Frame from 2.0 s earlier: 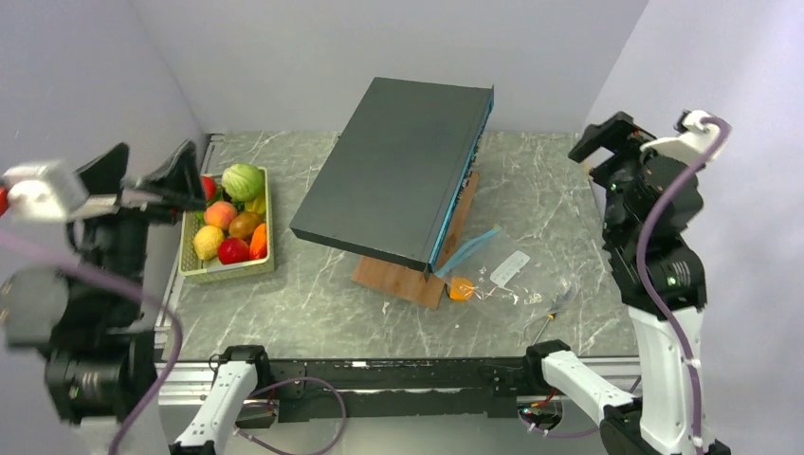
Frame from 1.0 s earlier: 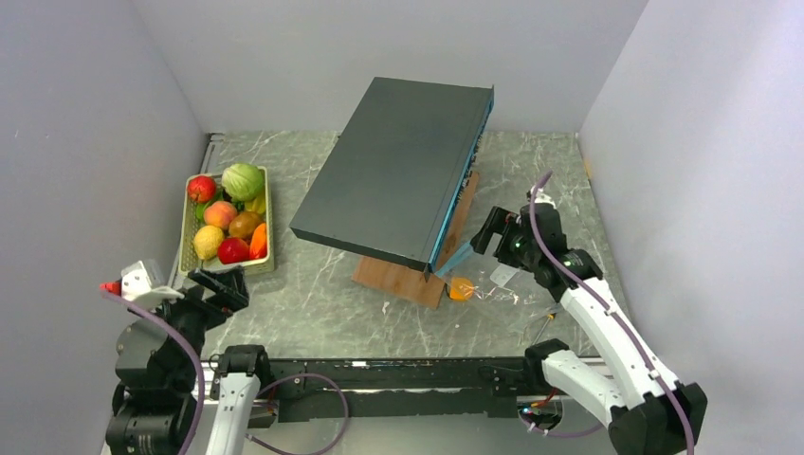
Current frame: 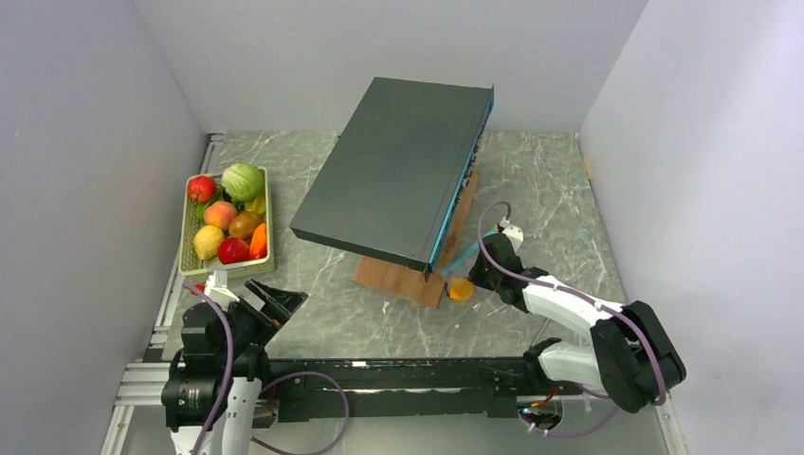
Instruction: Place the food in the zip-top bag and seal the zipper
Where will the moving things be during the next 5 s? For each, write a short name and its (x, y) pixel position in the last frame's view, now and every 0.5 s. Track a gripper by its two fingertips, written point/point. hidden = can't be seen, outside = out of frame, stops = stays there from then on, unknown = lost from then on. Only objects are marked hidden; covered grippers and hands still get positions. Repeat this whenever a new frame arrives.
clear zip-top bag with blue zipper: (500, 277) (499, 277) (499, 282) (501, 281) (495, 266) (481, 290) (458, 356) (402, 360) (278, 241) (260, 230) (261, 231)
robot's left gripper: (286, 314)/(304, 294) (290, 316)/(307, 295) (290, 316)/(307, 295) (291, 315)/(309, 296) (289, 311)/(309, 298) (280, 306)/(302, 300) (262, 297)/(289, 293) (236, 296)/(264, 290) (186, 279)/(219, 267) (210, 233)/(234, 223) (227, 238)/(251, 228)
robot's right gripper: (471, 271)/(477, 273) (466, 238)/(497, 255) (474, 252)/(487, 259) (493, 245)/(493, 245) (473, 260)/(473, 260) (459, 278)/(459, 278) (454, 335)/(454, 334) (390, 356)/(390, 355) (271, 232)/(271, 232) (248, 217)/(249, 217) (249, 219)/(249, 219)

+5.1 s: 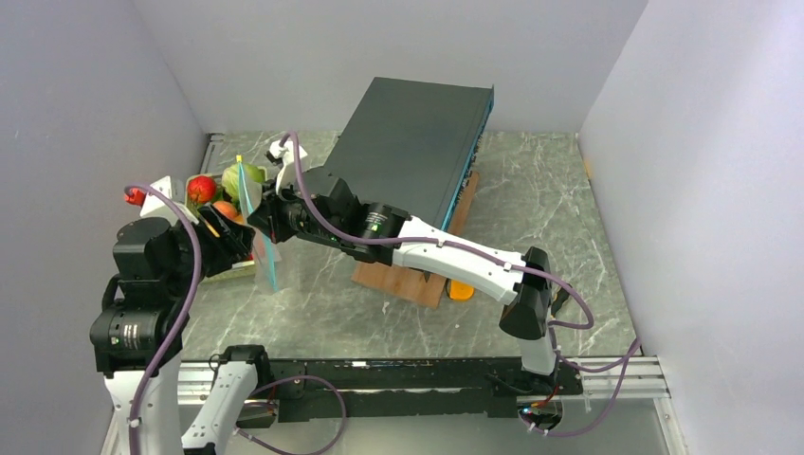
clear zip-top bag with blue zipper: (261, 231) (254, 236) (243, 251) (260, 282) (302, 308) (313, 295) stops
robot's left gripper: (229, 239)/(251, 229) (229, 233)/(235, 231) (172, 276)/(172, 276) (213, 289)/(213, 289) (267, 291)/(267, 291) (276, 280)/(277, 280) (255, 289)/(282, 279) (192, 280)/(236, 261) (186, 238)/(223, 216) (203, 249)/(235, 229) (211, 261)/(244, 245)
robot's right gripper: (249, 220)/(249, 220) (252, 225)/(252, 224) (271, 215)/(271, 215) (252, 282)/(252, 282) (311, 293)/(311, 293) (334, 289)/(334, 289) (312, 284)/(312, 284) stops

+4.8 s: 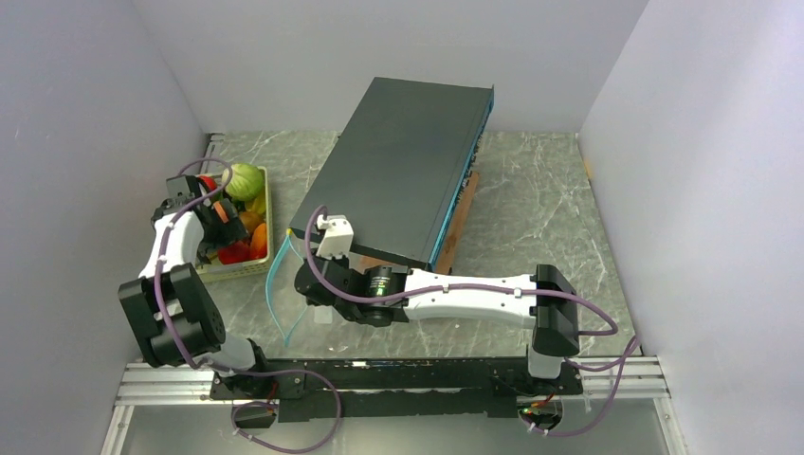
clear zip-top bag with blue zipper: (313, 294) (314, 295) (314, 294) (314, 294) (314, 294) (314, 294) (314, 294) (313, 294) (309, 291) (303, 288) (299, 285)
dark red apple: (234, 250) (230, 251) (225, 245) (226, 235) (236, 233) (264, 251) (280, 273) (281, 283) (292, 299) (309, 310) (316, 313)
robot's left gripper: (209, 260)/(242, 242) (215, 259)/(241, 247) (210, 249)/(234, 238) (207, 237)/(233, 227) (210, 245)/(237, 232) (261, 259)/(283, 252) (269, 282)/(289, 272) (266, 287)/(288, 278) (257, 288)/(289, 276) (227, 283)/(266, 269) (232, 298)/(266, 281)
robot's right gripper: (308, 279)/(308, 279) (308, 282)/(308, 282) (307, 279)/(307, 279) (306, 280)/(306, 280) (306, 281)/(306, 281) (305, 282)/(305, 282) (304, 282)/(304, 282) (302, 280)/(303, 280) (300, 277)/(300, 277) (300, 273)/(300, 273) (301, 264)/(301, 264)

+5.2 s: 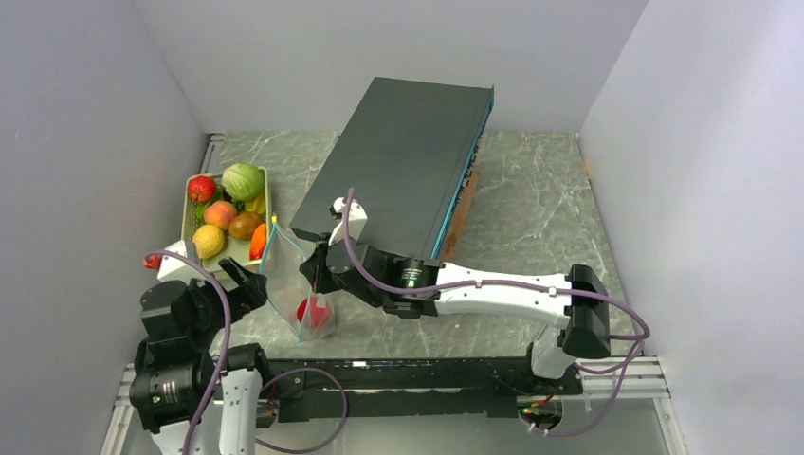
orange-red mango: (259, 241) (259, 241) (259, 241) (258, 242) (258, 242) (251, 236) (237, 226) (243, 239) (278, 286) (294, 307) (294, 306)
robot's left gripper: (224, 294)/(262, 276) (187, 243)/(229, 222) (199, 229)/(230, 212) (230, 243)/(254, 233) (245, 246)/(268, 236) (249, 245)/(264, 238) (223, 230)/(238, 224) (220, 222)/(237, 220) (265, 243)/(265, 243) (249, 249)/(269, 250) (251, 271)/(273, 263)

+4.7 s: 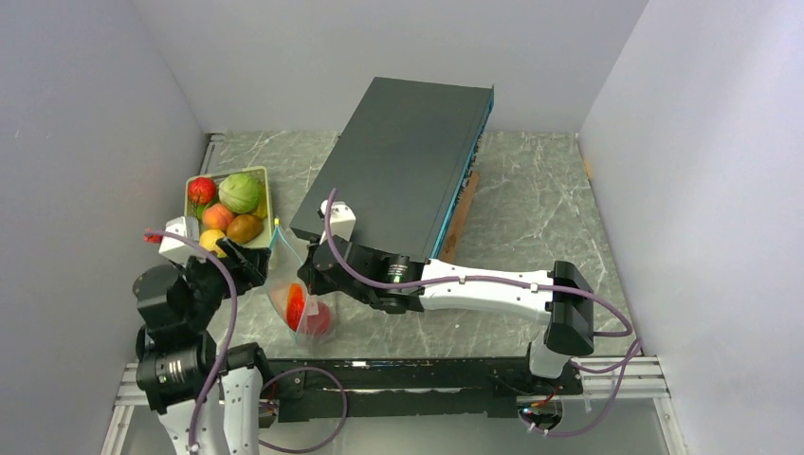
yellow pear: (214, 246) (214, 246) (214, 246) (214, 246) (214, 246) (214, 246) (213, 246) (212, 246) (211, 244) (207, 238) (207, 229)
robot's left gripper: (238, 256)/(267, 249) (263, 267)/(264, 267) (266, 261)/(266, 261) (248, 261)/(267, 255) (201, 235)/(240, 219) (181, 227)/(218, 211) (190, 237)/(220, 227) (196, 242)/(225, 233) (199, 245)/(223, 238) (193, 236)/(216, 229) (190, 230)/(214, 222)

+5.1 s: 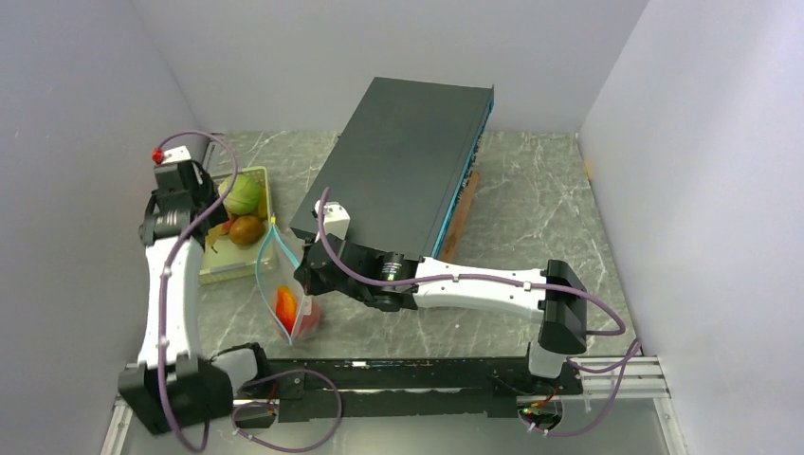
clear zip-top bag with blue zipper: (290, 284) (291, 284) (295, 287) (293, 292) (291, 291) (291, 288) (286, 287) (278, 286) (267, 286) (258, 285) (269, 284)
dark red apple: (305, 315) (305, 315) (304, 315) (304, 315) (304, 315) (304, 315) (303, 315) (280, 318) (251, 320) (224, 323) (259, 326)
orange-red mango: (286, 308) (287, 308) (289, 311) (288, 313) (286, 313) (285, 314) (285, 313) (270, 313) (250, 314) (232, 314) (253, 318)
yellow pear: (207, 226) (230, 227) (258, 242) (268, 255) (270, 265) (273, 267) (282, 309) (274, 315) (263, 317) (254, 317) (280, 307)
robot's left gripper: (187, 223)/(213, 214) (221, 227)/(245, 219) (240, 236)/(262, 230) (257, 251)/(278, 248) (259, 257)/(282, 261) (258, 258)/(286, 264) (234, 266)/(265, 264) (249, 286)/(251, 285) (253, 274)/(253, 274) (249, 267)/(249, 267) (260, 274)/(260, 274)

